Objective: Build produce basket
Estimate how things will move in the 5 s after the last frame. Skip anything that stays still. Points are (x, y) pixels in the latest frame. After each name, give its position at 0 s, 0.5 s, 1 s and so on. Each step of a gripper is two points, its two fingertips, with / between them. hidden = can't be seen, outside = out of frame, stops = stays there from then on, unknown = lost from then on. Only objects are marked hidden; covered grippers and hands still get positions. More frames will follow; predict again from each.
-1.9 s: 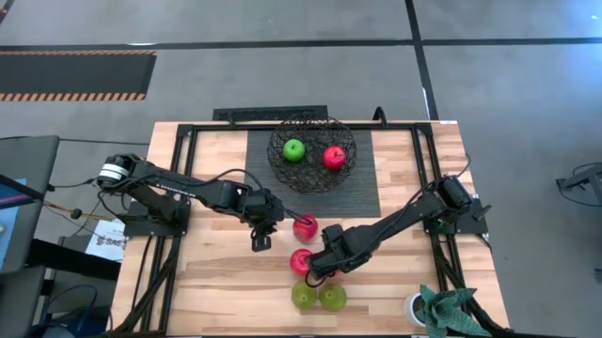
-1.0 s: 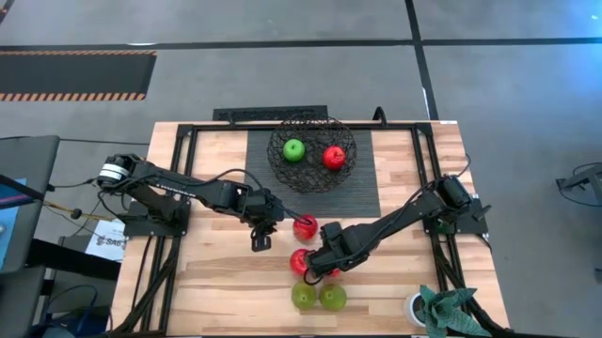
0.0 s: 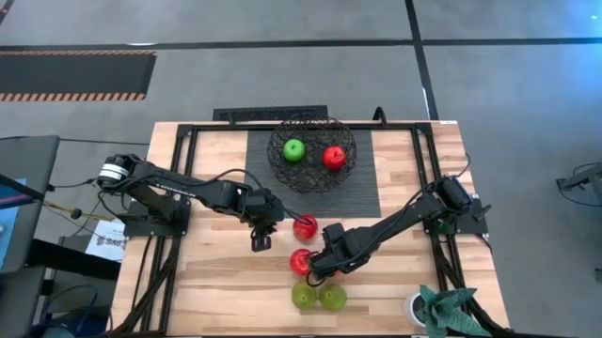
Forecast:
red apple: (330, 265) (330, 264) (334, 249) (340, 204) (341, 157) (334, 149) (326, 141) stops
robot's left gripper: (276, 226)/(276, 230) (275, 226)/(275, 230) (275, 226)/(275, 230) (274, 227)/(274, 232) (278, 222)/(279, 226) (281, 216)/(283, 220) stops
robot's right gripper: (330, 260)/(335, 258) (332, 260)/(332, 260) (342, 250)/(342, 250) (342, 204)/(342, 204) (363, 137)/(363, 137) (332, 114)/(332, 114) (319, 130)/(319, 130) (318, 129)/(318, 129) (319, 131)/(319, 131) stops

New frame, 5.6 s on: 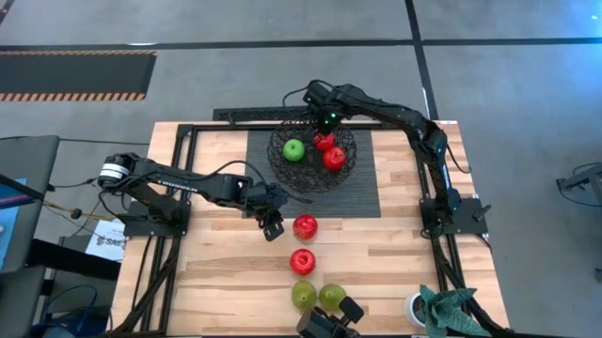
robot's left gripper: (281, 216)/(282, 220) (281, 216)/(282, 220) (281, 216)/(282, 220) (281, 217)/(282, 221) (281, 218)/(282, 222) (281, 220)/(281, 224) (285, 221)/(286, 226) (291, 236)/(292, 241) (292, 231)/(293, 235) (293, 221)/(295, 225) (294, 222)/(295, 226)
robot's right gripper: (320, 133)/(320, 132) (321, 134)/(322, 133) (320, 134)/(323, 132) (335, 144)/(338, 142) (351, 153)/(353, 151) (364, 184)/(367, 182) (366, 213)/(370, 211) (365, 202)/(366, 201) stops

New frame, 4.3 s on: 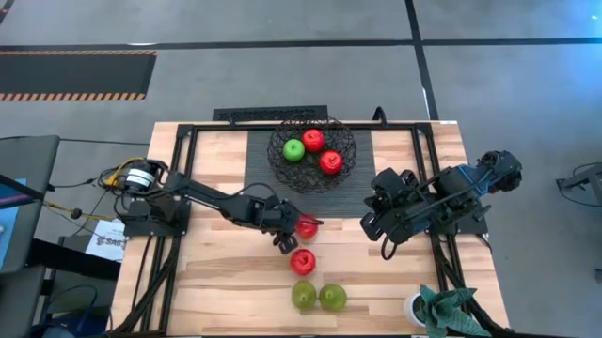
red apple: (306, 226) (306, 229) (306, 228) (306, 228) (306, 227) (314, 227) (321, 224) (319, 219) stops
robot's left gripper: (293, 225)/(294, 229) (295, 221)/(296, 225) (294, 224)/(295, 228) (294, 225)/(295, 231) (294, 220)/(296, 229) (293, 224)/(296, 232) (303, 228)/(305, 236) (307, 224)/(309, 232) (306, 225)/(307, 233) (303, 228)/(304, 237) (305, 244)/(303, 254)

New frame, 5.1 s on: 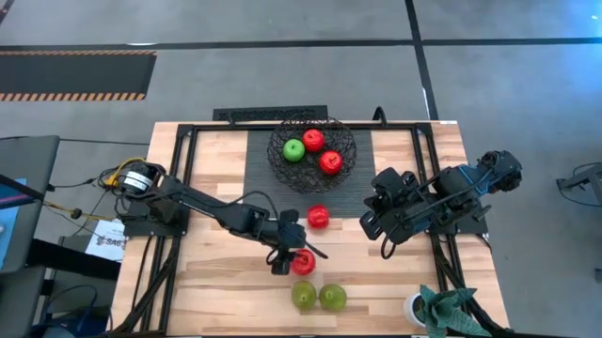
robot's left gripper: (304, 245)/(302, 255) (304, 252)/(303, 263) (305, 256)/(303, 266) (308, 256)/(305, 267) (308, 253)/(306, 263) (308, 255)/(307, 263) (308, 252)/(308, 254) (296, 256)/(295, 260) (296, 257)/(294, 265) stops

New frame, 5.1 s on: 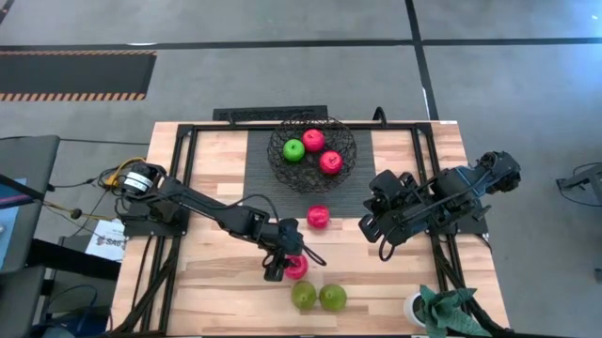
red apple: (330, 162) (330, 162) (330, 162) (330, 162) (330, 162) (330, 162) (330, 162) (330, 162) (330, 162) (321, 167) (312, 169)
red apple: (295, 267) (294, 268) (276, 269) (278, 268) stops
robot's left gripper: (298, 257)/(296, 266) (298, 259)/(296, 268) (298, 261)/(296, 269) (289, 231)/(289, 240) (292, 216)/(292, 217) (297, 222)/(297, 222) (301, 218)/(301, 218) (303, 215)/(303, 215) (298, 215)/(298, 215) (301, 224)/(301, 224) (301, 225)/(301, 225)
robot's right gripper: (364, 204)/(366, 203) (364, 204)/(366, 203) (364, 204)/(365, 203) (364, 204)/(365, 203) (373, 225)/(373, 225) (349, 226)/(349, 226) (332, 228)/(332, 228) (326, 226)/(326, 226) (323, 217)/(323, 217) stops

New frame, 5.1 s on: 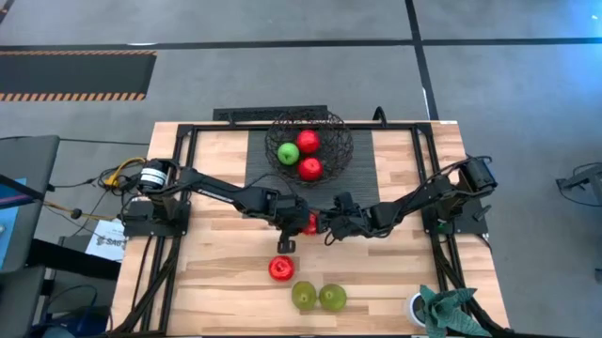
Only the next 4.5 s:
red apple: (308, 141) hidden hidden hidden (300, 136) (299, 135) (290, 145) (281, 154) stops
red apple: (310, 169) (310, 169) (309, 169) (309, 169) (308, 168) (305, 171) (303, 179) (301, 187) stops
red apple: (309, 223) (315, 195) (320, 167) (325, 139) (325, 139) (323, 141) (319, 155) (315, 168) stops
green apple: (288, 154) hidden hidden hidden (288, 154) (285, 154) (282, 166) (279, 178) stops
black wire basket: (309, 147) (309, 147) (309, 147) (309, 147) (309, 147) (305, 151) (300, 159) (295, 166) stops
robot's left gripper: (303, 228)/(303, 228) (311, 215)/(311, 215) (331, 164)/(331, 164) (309, 162)/(309, 162) (278, 154)/(278, 154) (250, 150)/(250, 150) (244, 148)/(244, 148) (241, 174)/(241, 174) (252, 203)/(252, 203) (260, 204)/(260, 204)
robot's right gripper: (317, 215)/(317, 215) (318, 199)/(318, 199) (321, 160)/(321, 160) (327, 163)/(327, 163) (330, 177)/(330, 177) (314, 184)/(314, 184) (310, 188)/(310, 188) (340, 212)/(340, 212) (363, 256)/(363, 256) (349, 266)/(350, 264)

